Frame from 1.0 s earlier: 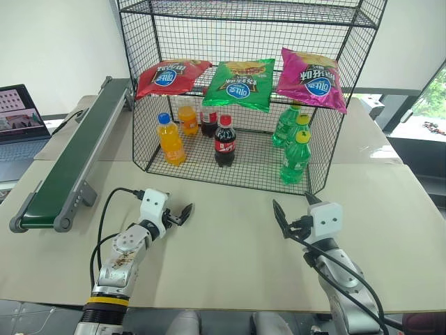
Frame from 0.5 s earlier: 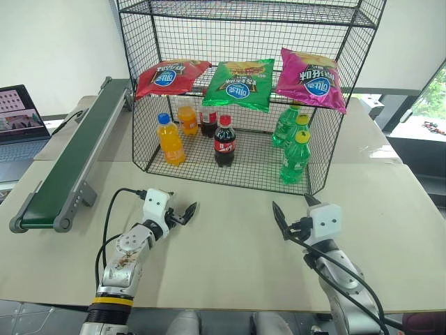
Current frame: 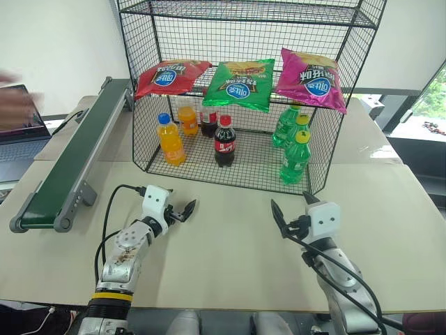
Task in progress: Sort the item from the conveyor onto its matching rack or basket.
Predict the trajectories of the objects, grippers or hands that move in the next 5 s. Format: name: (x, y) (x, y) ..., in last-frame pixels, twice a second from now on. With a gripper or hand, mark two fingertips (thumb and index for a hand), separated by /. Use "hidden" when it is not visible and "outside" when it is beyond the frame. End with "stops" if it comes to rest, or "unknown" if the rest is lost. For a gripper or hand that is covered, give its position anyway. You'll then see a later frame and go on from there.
red chip bag: (171, 77) (139, 54) (79, 76) (106, 91) (93, 109) (88, 124) (71, 147) (55, 173) (41, 202) (40, 192) (93, 94)
left gripper: (173, 190)/(196, 200) (173, 188)/(196, 198) (165, 188)/(189, 197) (160, 188)/(185, 198) (117, 193)/(146, 198) (11, 204)/(15, 218) (14, 209)/(27, 234) (18, 209)/(28, 229) (16, 211)/(21, 221) (21, 186)/(24, 193) (99, 75)/(102, 80)
right gripper: (271, 199)/(303, 191) (271, 197)/(303, 188) (268, 195)/(300, 186) (265, 193)/(295, 183) (249, 193)/(274, 174) (210, 204)/(221, 168) (199, 213)/(204, 170) (199, 214)/(202, 168) (199, 211)/(202, 166) (200, 201)/(208, 157) (212, 155)/(234, 120)
human hand: (38, 98)/(21, 77) (131, 47)/(111, 32) (68, 64)/(55, 60) (90, 93)/(91, 100) outside outside outside outside outside outside outside

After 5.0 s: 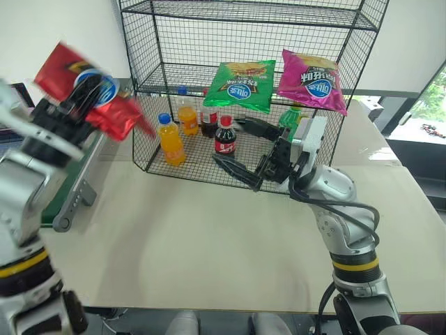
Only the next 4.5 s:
red chip bag: (93, 94) (159, 39) (159, 70) (163, 73) (166, 81) (173, 82) (174, 73) (174, 73) (174, 79) (174, 79)
left gripper: (99, 75)/(102, 80) (165, 17)/(168, 24) (144, 52)/(146, 58) (149, 60)/(152, 66) (151, 75)/(154, 81) (158, 79)/(162, 86) (161, 59)/(165, 67) (163, 61)/(166, 71) (154, 84)/(164, 101) (159, 168)/(182, 174)
right gripper: (212, 155)/(234, 120) (231, 131)/(263, 102) (231, 127)/(265, 96) (227, 126)/(261, 96) (226, 126)/(260, 96) (222, 130)/(257, 101) (223, 132)/(258, 104) (225, 132)/(260, 104) (233, 145)/(266, 120) (253, 189)/(284, 175)

